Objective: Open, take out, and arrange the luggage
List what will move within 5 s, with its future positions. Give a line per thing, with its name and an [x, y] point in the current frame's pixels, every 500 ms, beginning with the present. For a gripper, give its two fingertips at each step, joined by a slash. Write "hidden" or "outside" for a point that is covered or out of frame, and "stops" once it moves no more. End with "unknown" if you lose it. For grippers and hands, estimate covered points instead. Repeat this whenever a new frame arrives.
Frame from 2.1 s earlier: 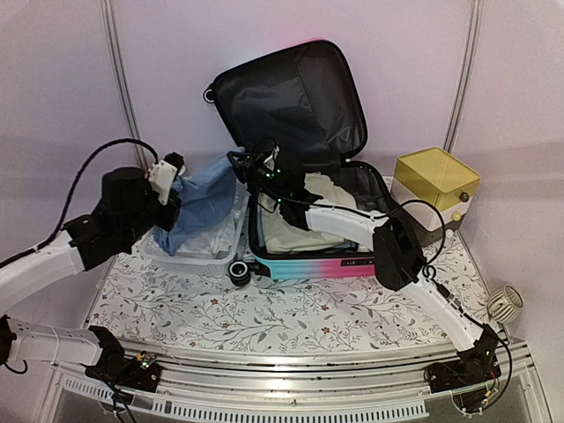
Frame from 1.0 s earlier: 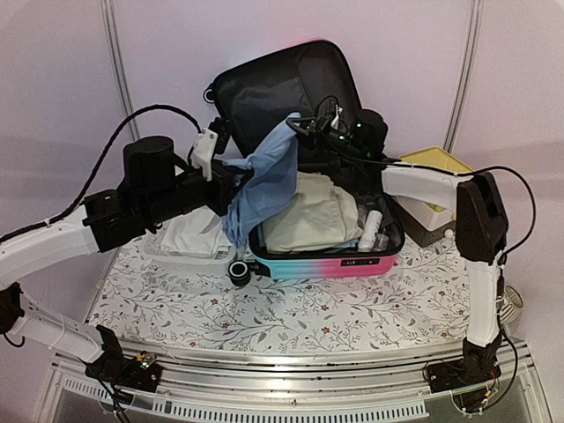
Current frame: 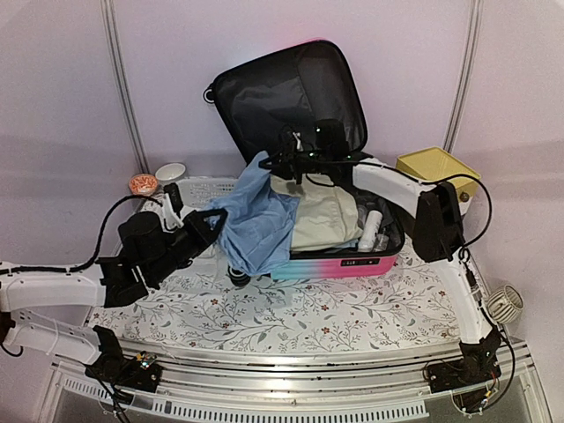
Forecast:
light blue garment: [256, 222] [238, 228] [225, 235] [222, 237] [222, 237] [221, 236] [218, 233] [211, 224] [202, 220] stops
robot's left gripper: [225, 214]/[226, 213] [182, 238]/[200, 217] [148, 220]/[172, 202] [178, 225]/[188, 220] [188, 227]/[198, 224] [194, 230]/[203, 227] [195, 214]/[196, 214] [188, 192]/[188, 192] [186, 187]/[186, 187] [168, 178]/[194, 179] [170, 194]/[190, 193]
robot's right gripper: [265, 163]/[266, 164] [283, 135]/[288, 149] [312, 119]/[319, 131] [316, 138]/[324, 148] [328, 133]/[337, 142] [332, 137]/[342, 145] [335, 139]/[344, 146] [335, 139]/[345, 147] [337, 138]/[346, 146] [342, 138]/[353, 146] [359, 153]/[374, 159]

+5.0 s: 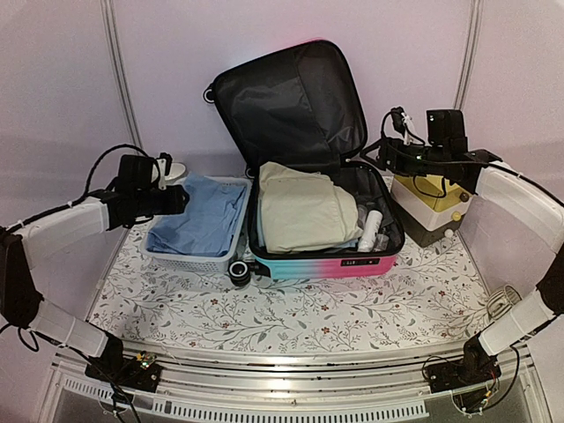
cream folded garment: [306, 211] [306, 211] [306, 211] [306, 211] [306, 211] [306, 211] [306, 211] [306, 211] [304, 207] [315, 199] [316, 202]
robot's left gripper: [173, 198]/[188, 197] [183, 192]/[183, 192] [190, 192]/[190, 192] [182, 192]/[182, 192] [163, 223]/[163, 223] [170, 245]/[170, 245] [184, 202]/[191, 201] [194, 200]/[202, 200] [203, 201]/[210, 201] [237, 210]/[244, 208] [249, 215]/[278, 206]
robot's right gripper: [361, 154]/[376, 159] [361, 161]/[376, 166] [362, 160]/[377, 165] [363, 163]/[378, 168] [363, 168]/[378, 173] [359, 172]/[374, 178] [349, 201]/[372, 209] [333, 224]/[355, 227] [336, 215]/[337, 215] [355, 190]/[356, 191] [358, 199]/[359, 199]

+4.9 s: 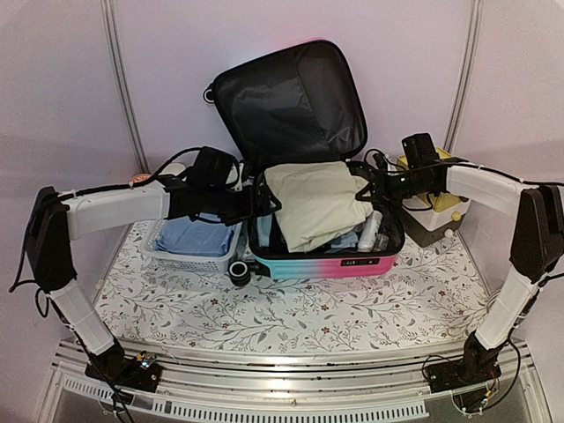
cream folded garment: [316, 202] [316, 203] [318, 203] [319, 203] [315, 201] [300, 187] [257, 196] [215, 205] [196, 209] stops
robot's left gripper: [251, 214]/[279, 206] [256, 219]/[280, 208] [275, 224]/[294, 210] [282, 228]/[297, 216] [282, 215]/[284, 214] [273, 187]/[274, 186] [212, 183]/[214, 182] [163, 202]/[164, 202] [165, 219]/[166, 219] [146, 200]/[165, 197] [196, 185]/[196, 185]
robot's right gripper: [358, 197]/[359, 198] [359, 201]/[360, 202] [359, 203]/[360, 204] [359, 204]/[360, 204] [351, 207]/[353, 208] [342, 194]/[343, 195] [273, 195]/[274, 195] [212, 222]/[213, 223] [209, 230]/[210, 230] [206, 221]/[228, 222] [249, 186]/[274, 187]

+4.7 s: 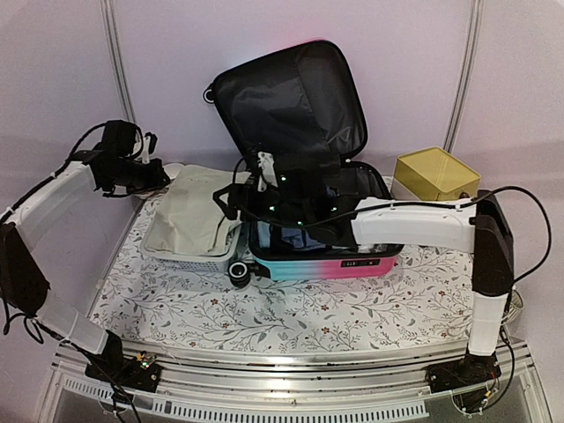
robot's left gripper: [166, 183]/[170, 182] [209, 188]/[209, 188] [219, 207]/[219, 207] [227, 183]/[227, 183] [222, 200]/[222, 200] [190, 212]/[190, 212] [193, 188]/[193, 188] [181, 187]/[189, 186] [181, 200]/[203, 199] [248, 220]/[263, 218] [277, 226]/[296, 222]
robot's right gripper: [215, 197]/[240, 197] [279, 184]/[303, 186] [303, 191]/[327, 193] [308, 186]/[332, 188] [313, 190]/[336, 192] [317, 188]/[341, 190] [323, 186]/[347, 189] [346, 190]/[371, 192] [352, 190]/[377, 195] [330, 212]/[349, 217] [327, 217]/[347, 223]

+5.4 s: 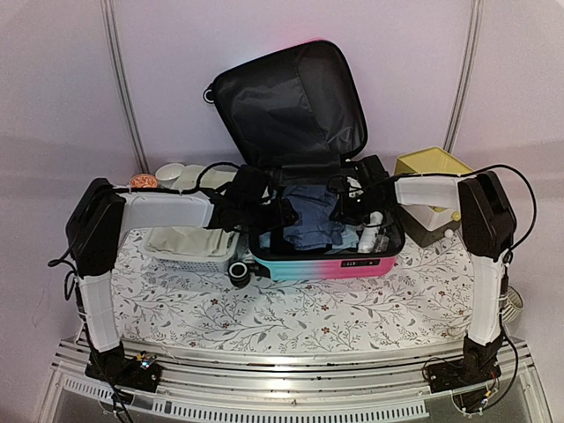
navy blue printed shirt: [313, 217] [313, 217] [313, 217] [311, 208] [289, 202] [246, 214] [217, 222] [210, 224] [210, 224] [203, 221] [187, 214]
robot's left gripper: [276, 224]/[297, 218] [284, 229]/[296, 224] [290, 233]/[298, 229] [301, 220]/[301, 220] [286, 177]/[286, 176] [214, 194]/[215, 194] [171, 220]/[180, 217] [169, 196]/[188, 192] [194, 211]/[208, 208] [196, 203]/[196, 203] [174, 193]/[175, 192]
robot's right gripper: [330, 219]/[336, 221] [332, 216]/[333, 216] [332, 216]/[333, 216] [331, 204]/[332, 204] [310, 186]/[311, 187] [245, 198]/[246, 198] [218, 243]/[234, 246] [252, 207]/[269, 213] [255, 210]/[271, 216] [258, 212]/[274, 218] [271, 209]/[286, 215]

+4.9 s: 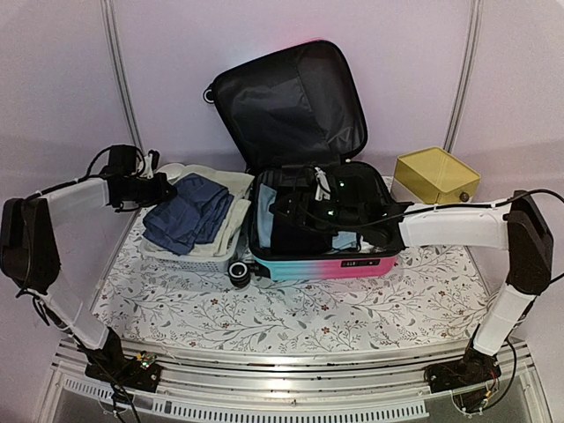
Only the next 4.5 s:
black folded garment: [305, 219] [305, 219] [305, 219] [305, 219] [305, 219] [307, 219] [311, 217] [314, 219] [318, 220] [320, 220]
robot's left gripper: [175, 192]/[175, 192] [168, 208]/[181, 200] [176, 193]/[189, 189] [198, 214]/[204, 212] [203, 201]/[211, 199] [235, 197]/[245, 197] [261, 206]/[273, 206] [274, 205]/[288, 203] [284, 224]/[301, 222] [300, 227]/[301, 227]
robot's right gripper: [270, 209]/[285, 215] [288, 199]/[304, 206] [330, 197]/[348, 204] [325, 216]/[343, 221] [324, 214]/[337, 218] [322, 217]/[328, 219] [326, 194]/[328, 194] [332, 200]/[334, 201] [344, 220]/[346, 221] [344, 221]/[345, 222]

